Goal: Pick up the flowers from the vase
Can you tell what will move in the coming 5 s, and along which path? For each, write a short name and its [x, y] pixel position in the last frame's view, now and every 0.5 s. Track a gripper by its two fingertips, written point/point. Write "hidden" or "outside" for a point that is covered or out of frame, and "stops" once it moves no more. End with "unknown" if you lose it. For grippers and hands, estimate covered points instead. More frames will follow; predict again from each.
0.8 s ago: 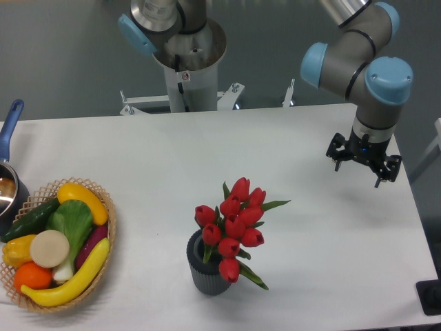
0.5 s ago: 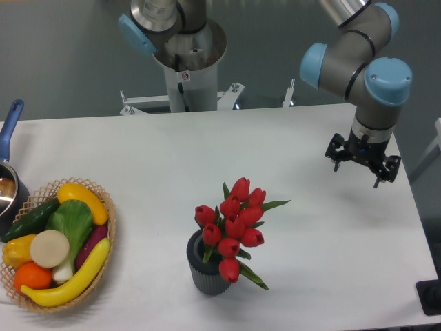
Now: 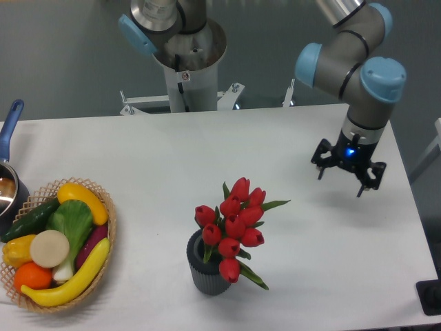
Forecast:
red tulip bouquet: [233, 228] [233, 228] [233, 228] [233, 228] [233, 228] [228, 229] [220, 228] [212, 223] [215, 206] [230, 186] [248, 172]
gripper: [350, 190]/[316, 174] [311, 213]/[277, 194] [285, 224]/[250, 198] [258, 233]/[226, 204] [243, 239]/[213, 208] [232, 250]/[203, 217] [215, 245]/[203, 230] [212, 239]/[206, 233] [212, 225]/[206, 219] [224, 205]/[217, 197] [236, 199]/[229, 191]

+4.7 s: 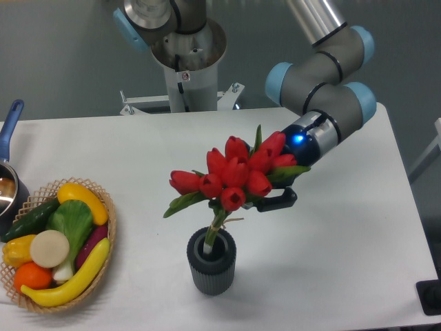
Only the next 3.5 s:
red tulip bouquet: [236, 179] [254, 169] [272, 158] [290, 159] [348, 176] [373, 190] [369, 191] [361, 190]
gripper: [230, 203]/[223, 195] [242, 196]/[234, 188] [262, 183]/[254, 175] [277, 182]/[268, 174] [339, 198]/[329, 192] [370, 197]/[360, 194] [367, 182]/[356, 180] [363, 174]/[352, 172]

